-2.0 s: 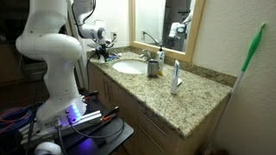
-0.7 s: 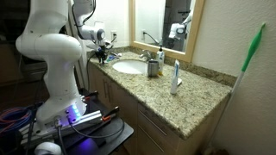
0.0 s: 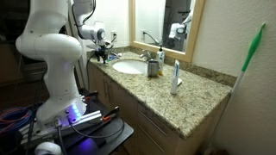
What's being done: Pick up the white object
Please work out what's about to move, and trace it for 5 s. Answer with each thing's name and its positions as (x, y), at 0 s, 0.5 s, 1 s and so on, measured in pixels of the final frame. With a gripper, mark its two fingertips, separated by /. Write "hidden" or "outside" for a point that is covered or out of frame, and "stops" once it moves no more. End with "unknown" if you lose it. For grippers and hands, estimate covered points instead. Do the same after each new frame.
gripper: (104, 63)/(99, 61) (105, 63)/(99, 60) (103, 63)/(100, 62) (102, 62)/(101, 62) (104, 61)/(101, 60) (107, 57)/(102, 55) (109, 60)/(103, 57) stops

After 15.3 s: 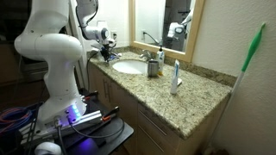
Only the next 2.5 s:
gripper: (108, 62)/(106, 61) (107, 59)/(105, 59) (100, 60)/(98, 59) (99, 63)/(97, 62) stops

